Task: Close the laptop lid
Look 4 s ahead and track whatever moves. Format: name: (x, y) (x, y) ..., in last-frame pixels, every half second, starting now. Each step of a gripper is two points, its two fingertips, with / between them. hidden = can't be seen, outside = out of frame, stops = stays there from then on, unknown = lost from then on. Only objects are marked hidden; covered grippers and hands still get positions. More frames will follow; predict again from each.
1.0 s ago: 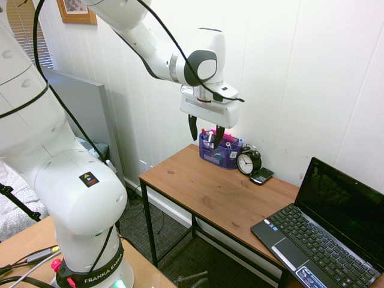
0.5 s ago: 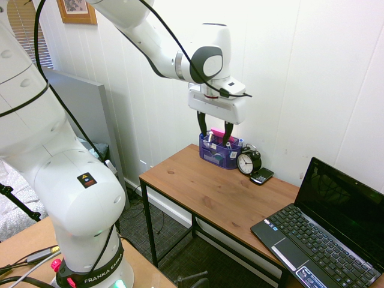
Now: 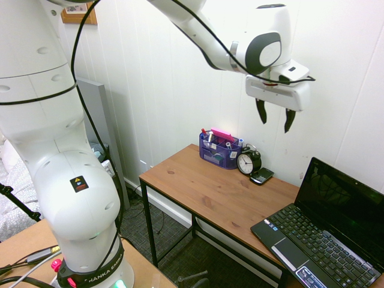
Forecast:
black laptop: (329, 231) (329, 231) (329, 231) (329, 231) (329, 231) (329, 231) (327, 233) (321, 239) (317, 244)
gripper: (286, 129)/(266, 121) (337, 136)/(315, 124) (365, 164)/(342, 148) (370, 180)/(350, 165) (365, 183)/(355, 175) (357, 183)/(357, 183) (349, 196)/(349, 196) (335, 210)/(335, 210) (321, 223)/(321, 223)

